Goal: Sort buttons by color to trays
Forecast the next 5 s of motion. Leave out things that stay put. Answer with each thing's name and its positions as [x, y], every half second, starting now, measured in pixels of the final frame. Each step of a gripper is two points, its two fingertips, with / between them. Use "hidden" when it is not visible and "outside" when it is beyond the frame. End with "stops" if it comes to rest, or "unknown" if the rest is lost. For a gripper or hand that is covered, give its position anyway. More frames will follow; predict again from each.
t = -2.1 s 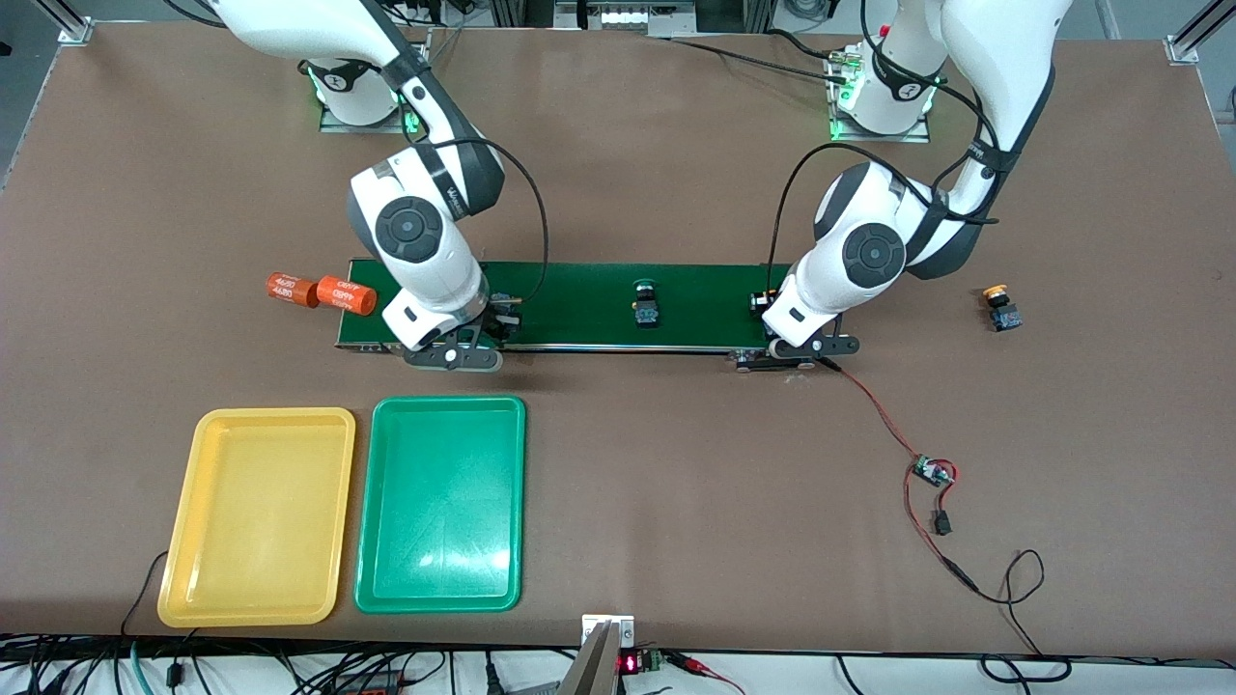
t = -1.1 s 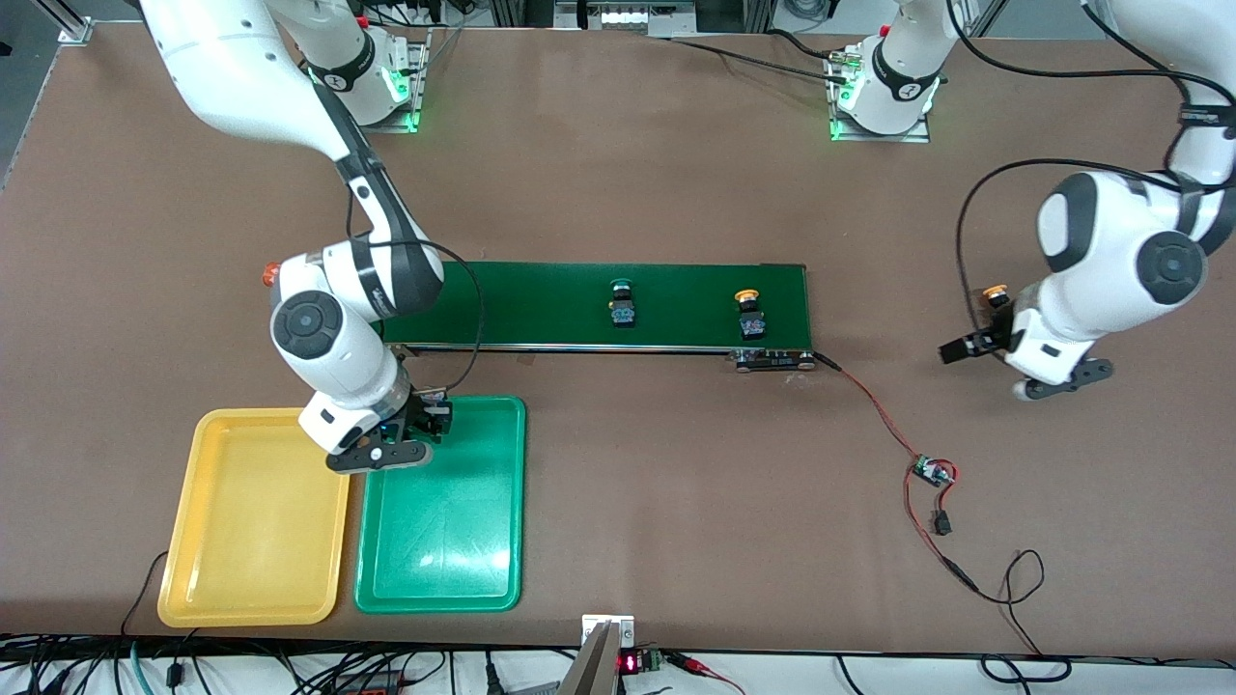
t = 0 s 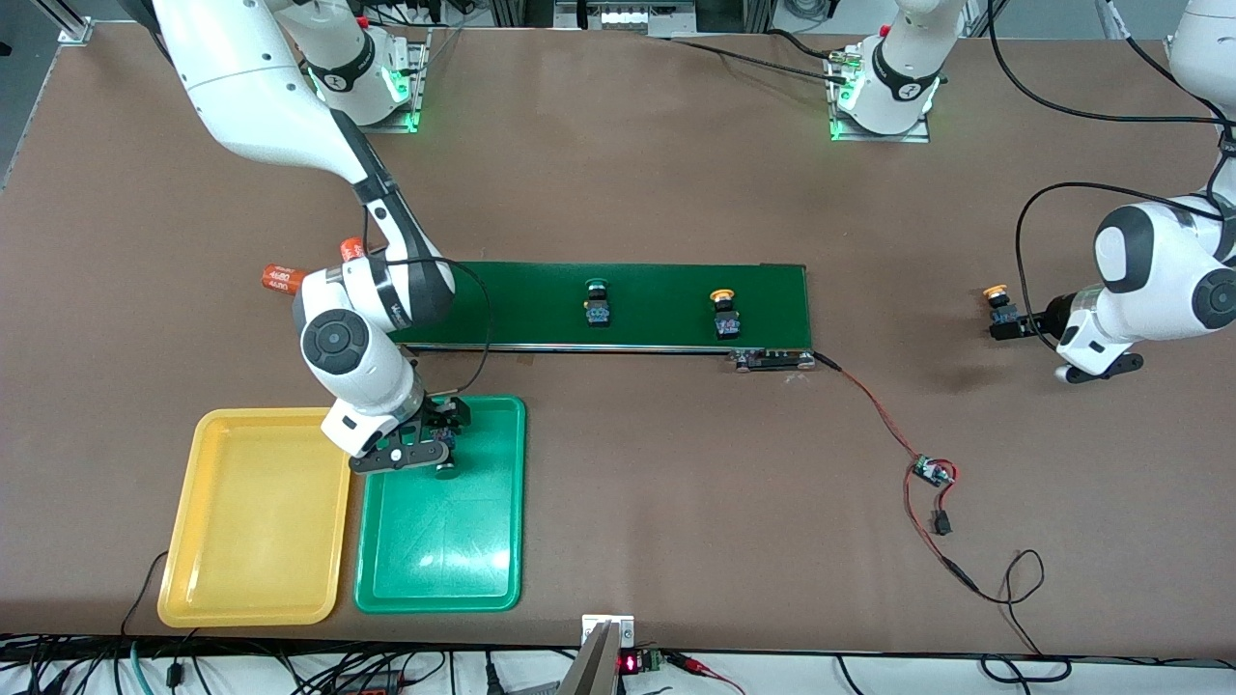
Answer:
green push button: [597, 303] [585, 303] [574, 303] [564, 303] [553, 303] [542, 302] [529, 301] [518, 301] [509, 300] [499, 299] [489, 296]
yellow push button: [724, 313] [713, 313] [702, 313] [691, 313] [681, 313] [668, 313] [656, 313] [645, 313] [634, 313] [623, 313] [611, 313]
yellow push button: [1000, 307] [1000, 307] [1000, 307] [996, 318] [903, 320] [808, 304] [756, 292] [757, 294] [749, 294] [742, 295] [731, 295]
robot's left gripper: [994, 332]/[1040, 321] [980, 317]/[1023, 307] [980, 308]/[1008, 301] [987, 313]/[1004, 310] [889, 321]/[908, 323] [794, 298]/[813, 302] [748, 288]/[767, 290] [750, 292]/[768, 293] [752, 314]/[799, 316] [876, 379]/[937, 376] [1002, 378]/[1072, 368]
robot's right gripper: [400, 439]/[455, 431] [355, 372]/[414, 365] [320, 286]/[380, 281] [358, 240]/[416, 235] [409, 251]/[464, 249] [430, 265]/[483, 263] [435, 270]/[487, 266] [450, 280]/[502, 276] [456, 288]/[508, 287] [456, 296]/[507, 296] [466, 305]/[495, 304]

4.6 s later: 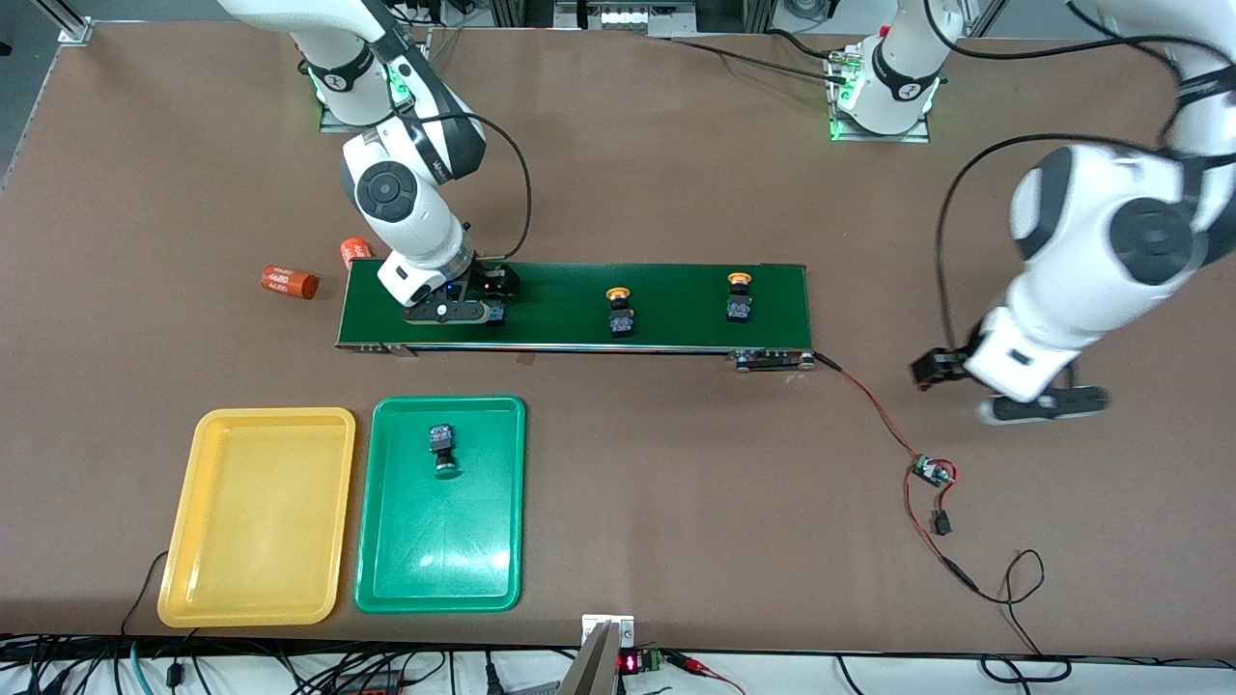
green push button: [496, 299] [487, 298] [468, 323] [452, 372] [469, 397] [480, 416] [482, 426] [485, 436] stops
yellow push button: [620, 313] [608, 313] [597, 312] [586, 311] [574, 311] [563, 311] [552, 311] [541, 311] [528, 309] [517, 309] [506, 309]
yellow push button: [740, 295] [728, 295] [717, 295] [706, 295] [694, 295] [683, 295] [671, 295] [660, 295] [649, 295] [637, 295] [626, 295]
robot's left gripper: [917, 384]/[981, 378] [1025, 375]/[1099, 366] [1075, 333]/[1153, 325] [1083, 321]/[1161, 313] [1090, 315]/[1170, 307] [1084, 311]/[1163, 304] [1084, 300]/[1164, 293] stops
robot's right gripper: [456, 299]/[506, 299] [469, 306]/[491, 305] [457, 328]/[479, 327] [432, 402]/[456, 398] [462, 427]/[485, 423] [456, 431]/[479, 426] [443, 432]/[484, 425] [424, 422]/[478, 413] [387, 354]/[442, 346] [394, 305]/[449, 299] [421, 287]/[474, 284]

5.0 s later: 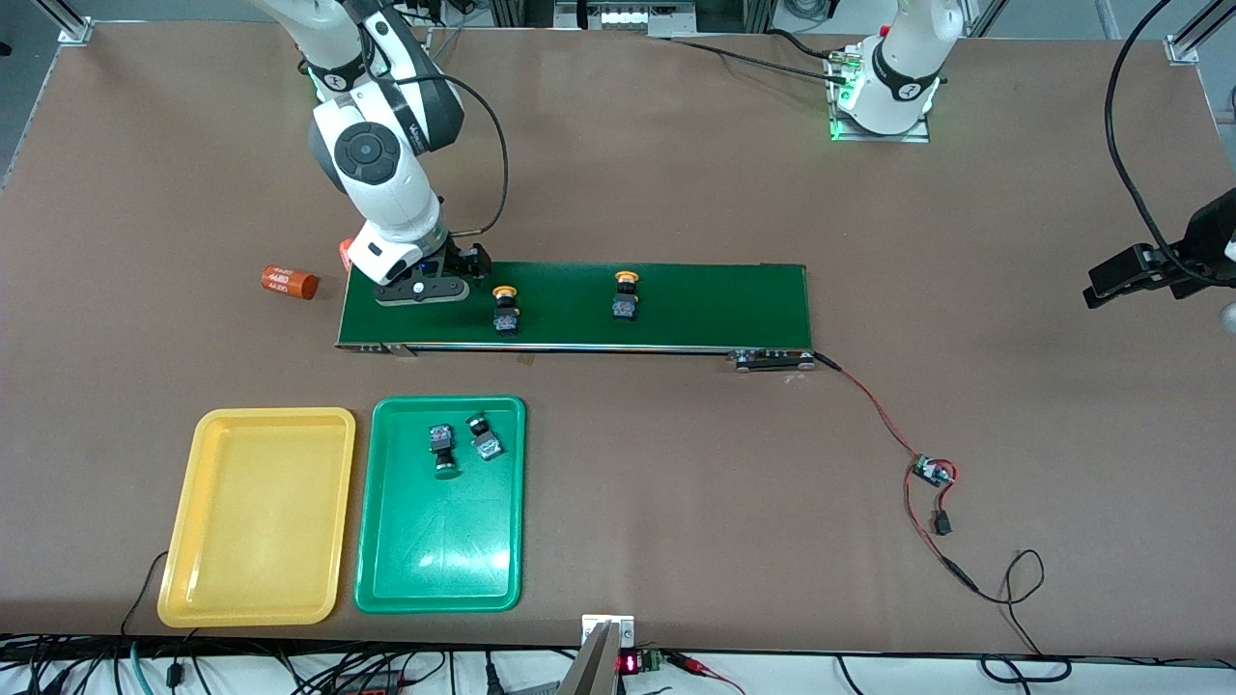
yellow push button: [506, 309] [495, 309] [484, 309] [474, 309] [463, 309] [455, 307] [417, 325] [330, 348] [268, 375] [244, 407] [220, 439]
yellow push button: [626, 295] [615, 295] [604, 294] [593, 293] [582, 293] [571, 293] [558, 293] [547, 293] [536, 293] [523, 293] [510, 293]
robot's right gripper: [421, 287]/[475, 284] [422, 289]/[475, 286] [427, 292]/[479, 289] [431, 296]/[483, 294] [430, 305]/[482, 303] [440, 318]/[471, 316] [414, 340]/[437, 338] [313, 361]/[338, 359] [236, 377]/[261, 375] [198, 423]/[223, 422] [205, 442]/[229, 441]

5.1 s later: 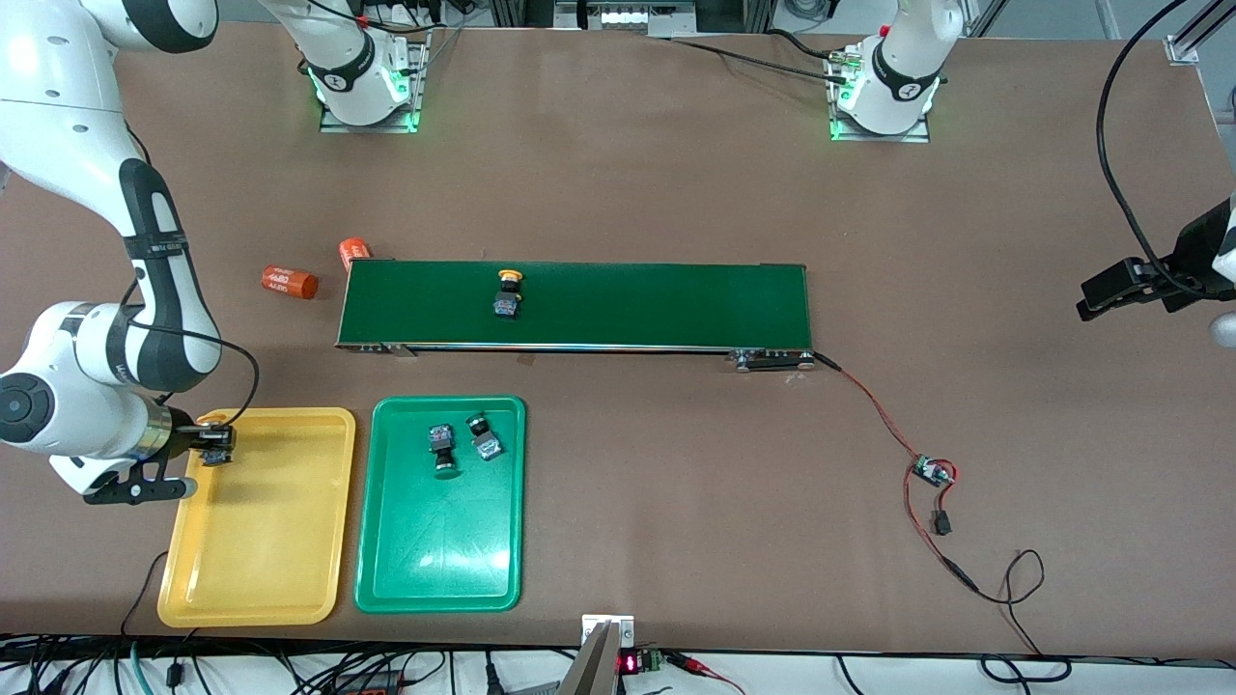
yellow push button: [508, 293] [495, 293] [483, 293] [473, 293] [460, 293] [446, 293] [434, 292] [421, 291] [408, 291] [395, 291] [386, 291]
robot's right gripper: [204, 445]/[228, 444] [196, 454]/[234, 452] [212, 445]/[253, 442] [210, 357]/[254, 356] [242, 275]/[284, 276] [308, 259]/[348, 266] [335, 278]/[374, 285] [349, 294]/[395, 296] [347, 295]/[398, 296] [358, 305]/[406, 306] [372, 309]/[395, 310]

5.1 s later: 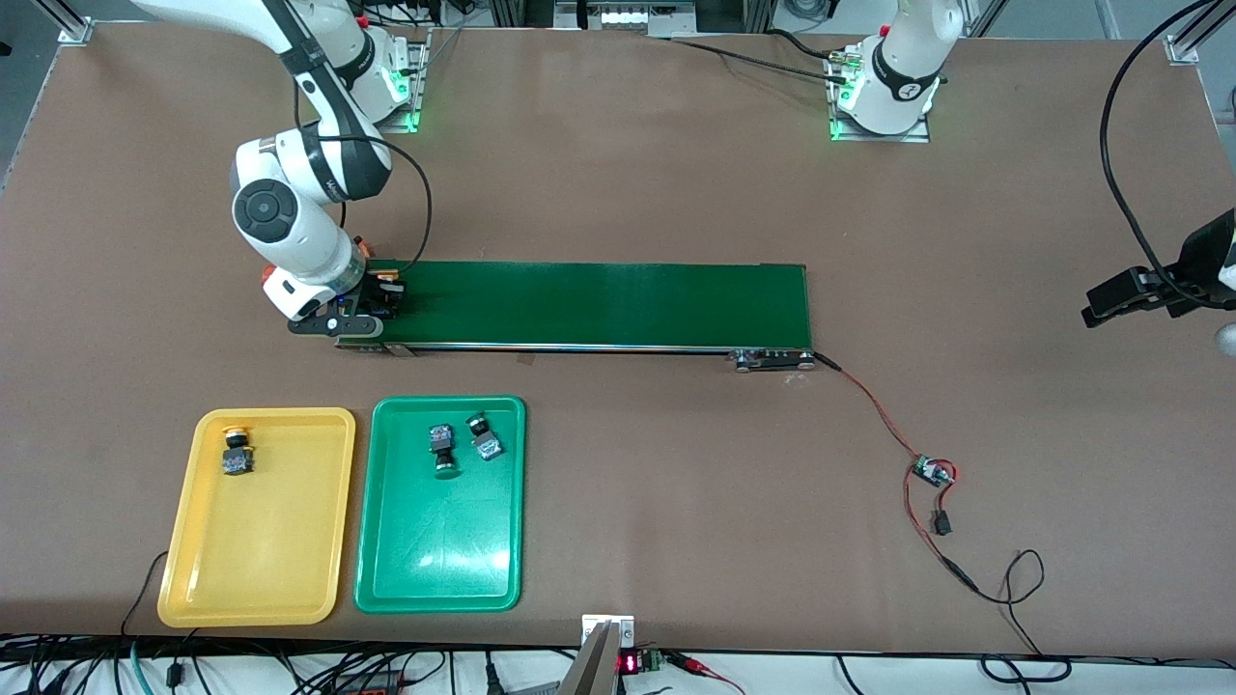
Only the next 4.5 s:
yellow push button: [384, 291] [343, 347] [309, 396] [308, 419] [307, 442] stops
robot's left gripper: [1088, 320]/[1165, 311] [1089, 320]/[1166, 311] [1089, 320]/[1166, 311] [1089, 321]/[1166, 312] [1085, 323]/[1161, 314] [1083, 324]/[1159, 315] [1079, 319]/[1156, 312] [1064, 286]/[1143, 282] stops
robot's right gripper: [369, 310]/[392, 311] [319, 351]/[344, 350] [296, 418]/[319, 418] [285, 441]/[307, 441] [256, 447]/[304, 445] [236, 441]/[293, 439] [147, 345]/[219, 344] [80, 240]/[164, 244] [83, 232]/[160, 233] [90, 225]/[166, 230]

